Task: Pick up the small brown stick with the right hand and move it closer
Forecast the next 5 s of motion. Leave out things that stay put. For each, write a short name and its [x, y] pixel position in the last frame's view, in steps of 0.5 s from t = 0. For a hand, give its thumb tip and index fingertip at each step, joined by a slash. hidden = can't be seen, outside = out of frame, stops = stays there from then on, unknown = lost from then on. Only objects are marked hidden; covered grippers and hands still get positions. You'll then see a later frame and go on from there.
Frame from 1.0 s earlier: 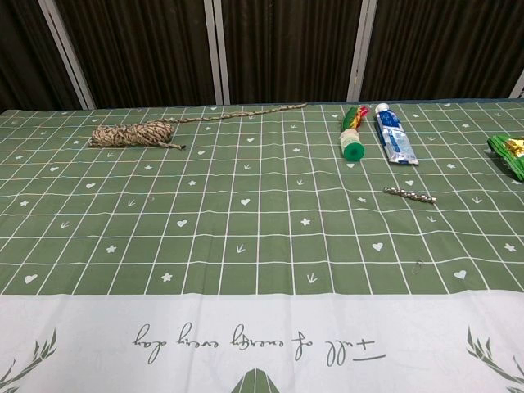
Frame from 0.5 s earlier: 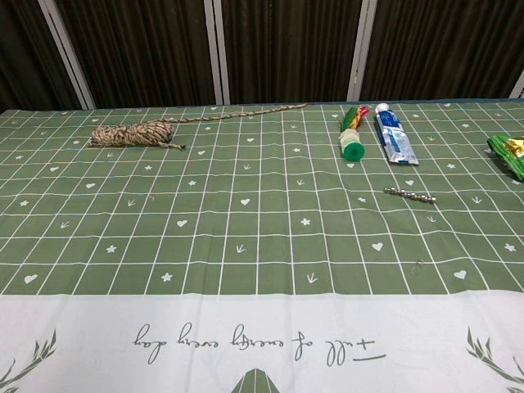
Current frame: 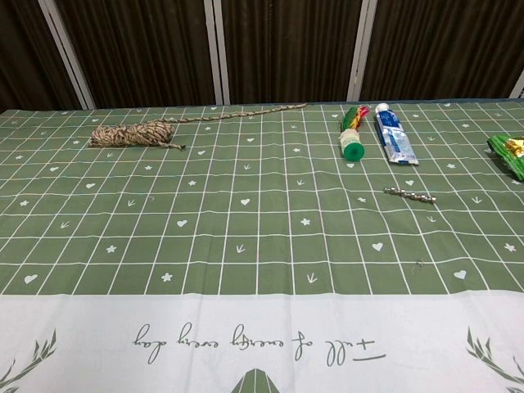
small metallic beaded stick: [409, 195] [409, 195] [409, 195] [409, 195] [409, 195] [409, 195] [409, 195] [409, 195] [408, 194] [399, 187] [380, 171]
right robot hand: outside outside [452, 171]/[449, 134] [394, 183]/[396, 159] [379, 189]/[381, 168] [373, 192]/[377, 180] [373, 192]/[377, 184] [378, 194]/[382, 186] [381, 195]/[384, 188] [375, 184]/[378, 176] [367, 160]/[370, 152]

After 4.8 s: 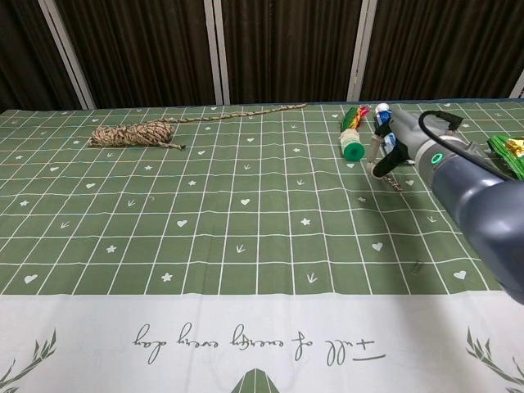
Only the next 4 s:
small metallic beaded stick: [386, 177] [371, 163] [372, 154] [382, 144] [391, 151] [389, 164] [398, 182] [407, 210] [409, 233]
right robot hand: [368, 167]/[370, 159] [366, 149]/[370, 142] [370, 138]/[374, 130] [383, 126]/[387, 119] [389, 133]/[394, 124] [390, 144]/[393, 136] [401, 161]/[404, 152] [412, 189]/[413, 181] [413, 214]/[416, 205]

